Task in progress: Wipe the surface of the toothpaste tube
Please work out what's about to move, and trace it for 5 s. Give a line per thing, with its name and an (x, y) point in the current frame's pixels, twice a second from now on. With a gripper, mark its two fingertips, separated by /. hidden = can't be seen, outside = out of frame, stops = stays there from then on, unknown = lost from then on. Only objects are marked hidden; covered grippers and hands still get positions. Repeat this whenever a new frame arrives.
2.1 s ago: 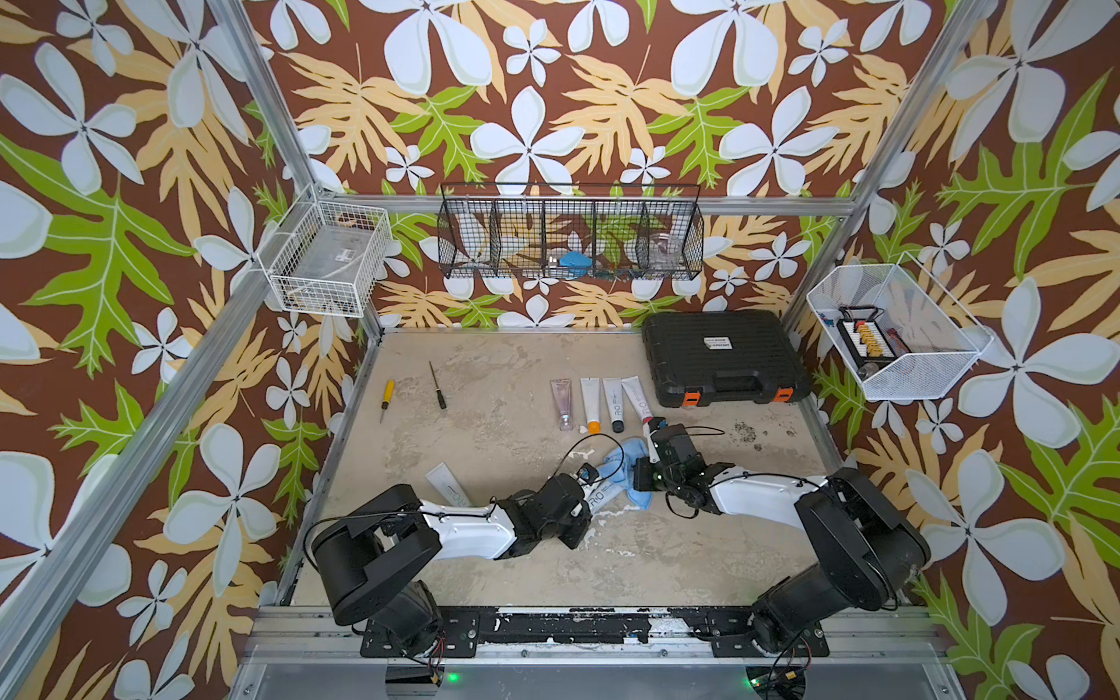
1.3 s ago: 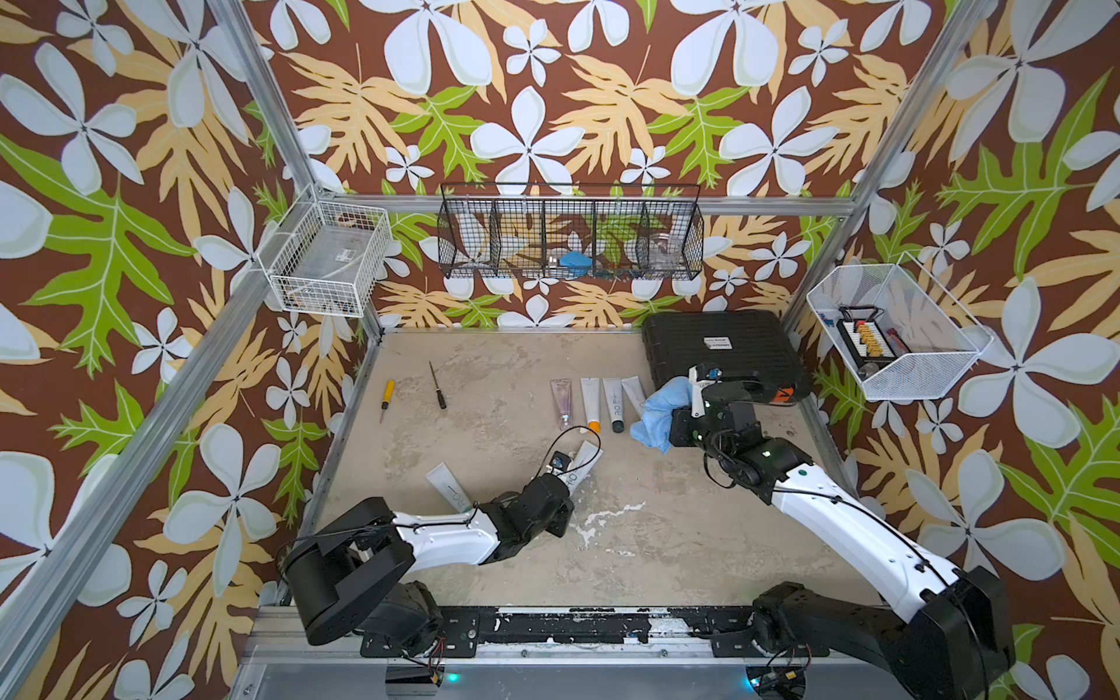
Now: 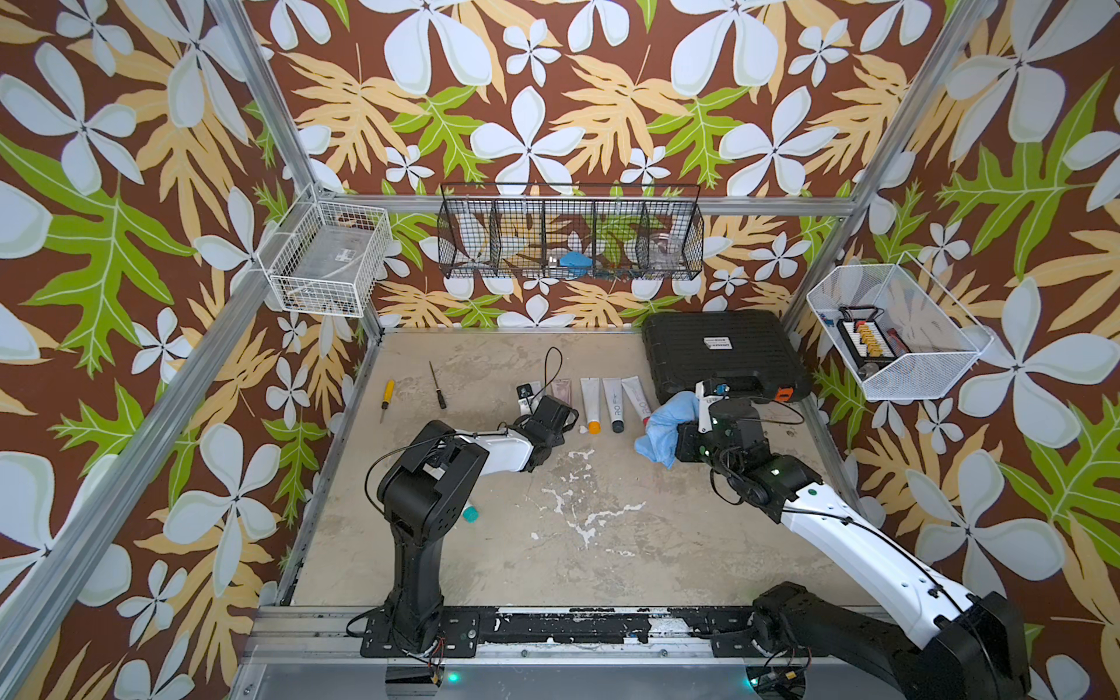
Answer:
white tube with teal cap: (451, 492) (451, 492) (451, 492) hidden hidden hidden (576, 469) (594, 481) (605, 491) stops
robot's left gripper: (535, 430)/(546, 427) (529, 423)/(557, 414) (498, 457)/(531, 445) (458, 505)/(488, 489) (453, 527)/(475, 512) (464, 516)/(473, 511) (527, 499)/(539, 499) (582, 510)/(592, 517) (585, 516)/(595, 524) (572, 518)/(590, 531) (583, 522)/(593, 529)
robot's right gripper: (679, 426)/(681, 427) (680, 428)/(683, 428) (674, 432)/(676, 432) (663, 433)/(665, 433) (661, 437)/(663, 437) (661, 441)/(662, 441) (664, 437)/(666, 437) (690, 436)/(692, 437) (688, 442)/(690, 442) stops

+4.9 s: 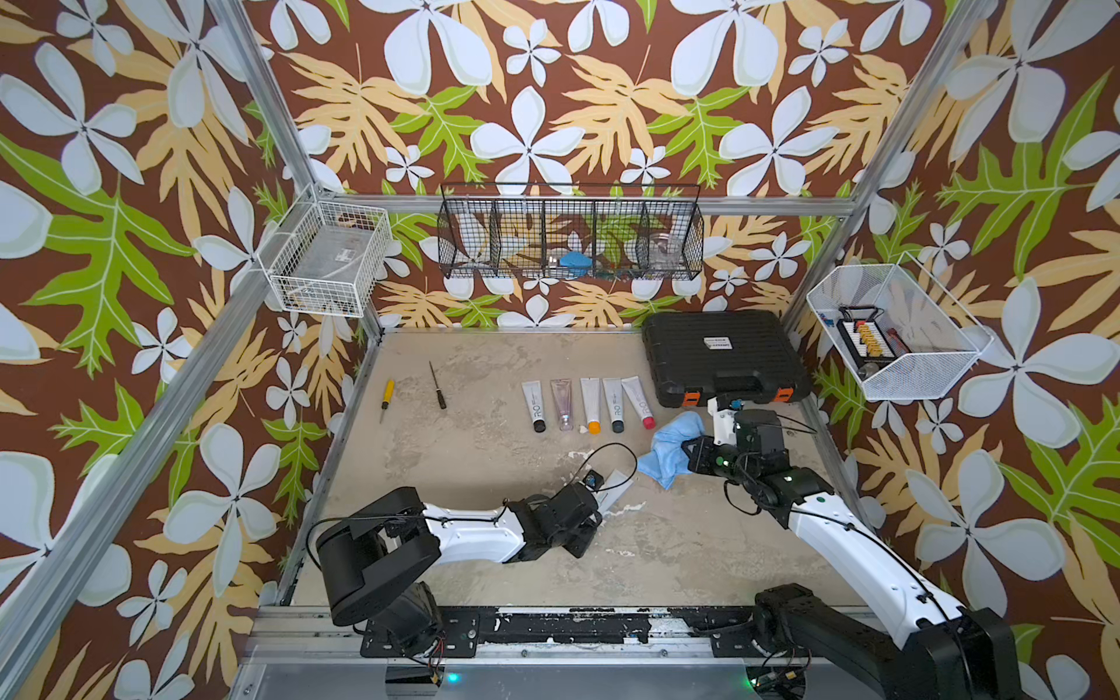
blue cloth: (672, 448) (669, 451) (640, 479) (624, 494) (612, 498) (608, 506) (618, 491) (630, 479) (625, 481) (610, 495) (605, 503)
robot's right gripper: (682, 444)/(684, 445) (678, 448)/(680, 448) (650, 466)/(652, 466) (628, 490)/(630, 490) (607, 495)/(609, 495) (593, 500)/(595, 500) (616, 487)/(617, 487) (643, 471)/(645, 471) (633, 475)/(635, 475) (592, 496)/(594, 496) (592, 501)/(594, 501)

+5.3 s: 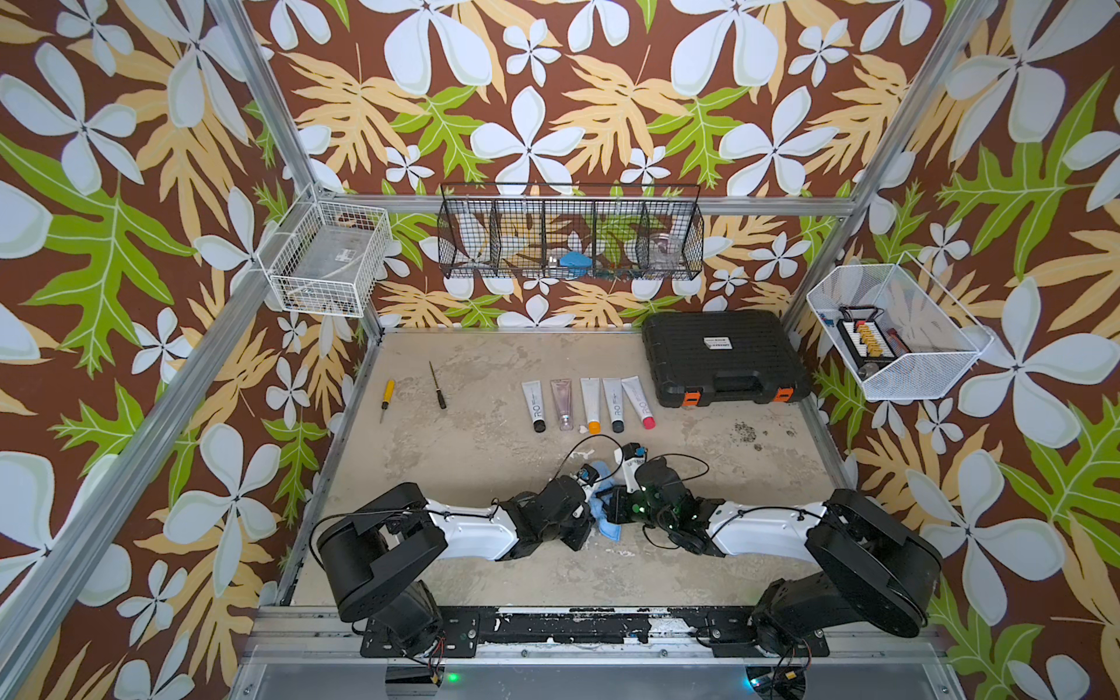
blue cloth: (605, 504) (618, 488) (613, 493) (608, 498) (605, 501) (618, 489) (628, 474) (609, 488) (604, 502) (611, 490) (621, 477)
robot's right gripper: (598, 498)/(599, 498) (637, 476)/(639, 476) (633, 477)/(635, 477) (598, 497)/(600, 496) (595, 500)/(597, 500) (618, 483)/(620, 482) (631, 471)/(632, 471) (600, 488)/(602, 488) (587, 501)/(588, 501) (598, 493)/(599, 493) (628, 468)/(630, 468)

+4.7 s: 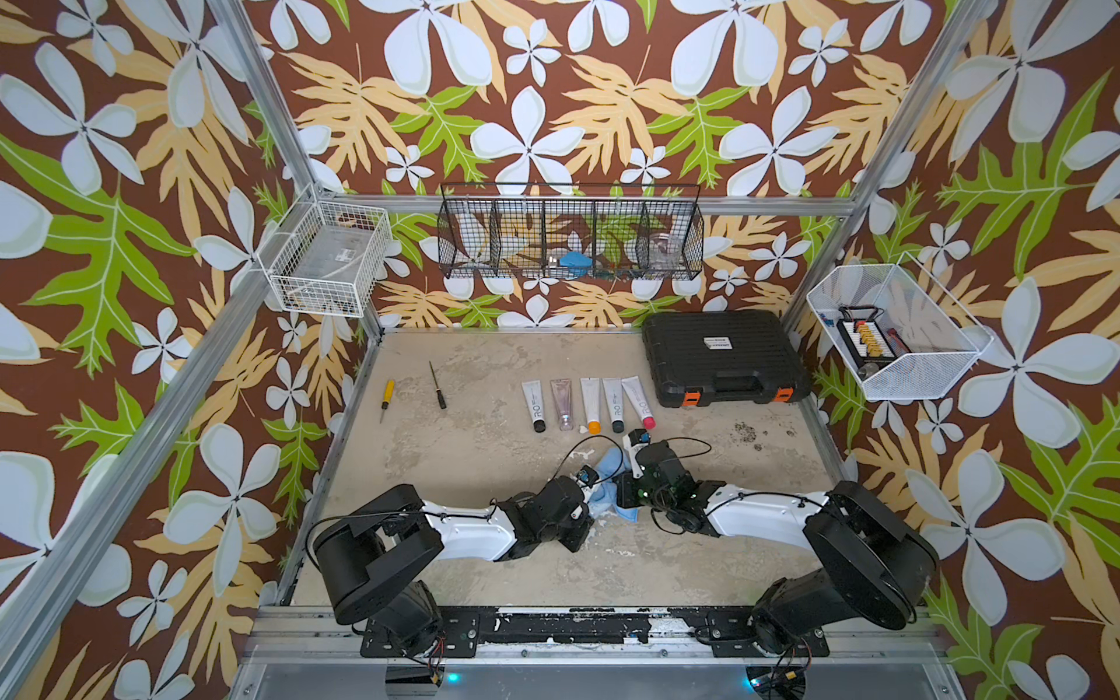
blue cloth: (614, 485) (626, 472) (623, 479) (613, 492) (604, 504) (614, 488) (637, 457) (660, 422) (669, 419) (670, 427) (669, 430)
white tube with teal cap: (602, 501) (602, 501) hidden hidden hidden (602, 501) (603, 497) (581, 481) (527, 436) (507, 405) (509, 405)
robot's left gripper: (583, 515)/(592, 522) (583, 515)/(592, 522) (583, 515)/(592, 522) (583, 515)/(592, 522) (582, 515)/(591, 522) (580, 515)/(589, 522) (582, 516)/(590, 523) (565, 510)/(575, 516) (513, 470)/(525, 470) (503, 429)/(514, 426) (511, 427)/(521, 424)
robot's right gripper: (614, 481)/(616, 481) (630, 466)/(632, 466) (627, 475)/(629, 475) (603, 499)/(605, 498) (593, 504)/(594, 503) (610, 486)/(611, 485) (648, 461)/(650, 461) (669, 413)/(670, 414) (681, 414)/(683, 414) (679, 426)/(681, 426) (679, 429)/(681, 429)

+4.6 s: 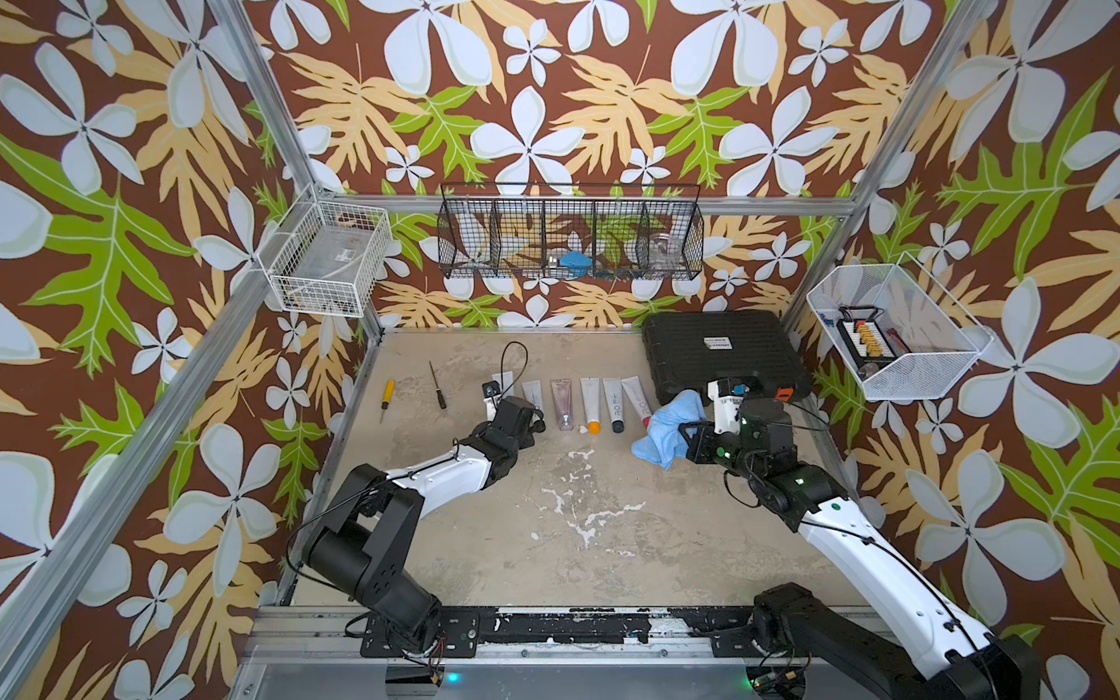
blue cloth: (670, 429) (668, 431) (666, 433) (664, 434) (652, 425) (648, 414) (686, 424) (706, 437) stops
robot's left gripper: (505, 426)/(516, 423) (511, 431)/(522, 428) (511, 436)/(521, 434) (511, 437)/(524, 434) (501, 423)/(526, 418) (475, 412)/(505, 402) (481, 420)/(510, 410) (486, 398)/(515, 388) (419, 399)/(465, 380) (391, 442)/(436, 423) (408, 449)/(452, 438)
robot's right gripper: (680, 426)/(682, 426) (679, 429)/(681, 429) (676, 431)/(678, 431) (675, 433)/(676, 433) (666, 427)/(668, 427) (636, 403)/(637, 403) (713, 427)/(715, 428) (705, 408)/(736, 416) (731, 399)/(777, 413) (742, 427)/(789, 442) (729, 424)/(772, 433)

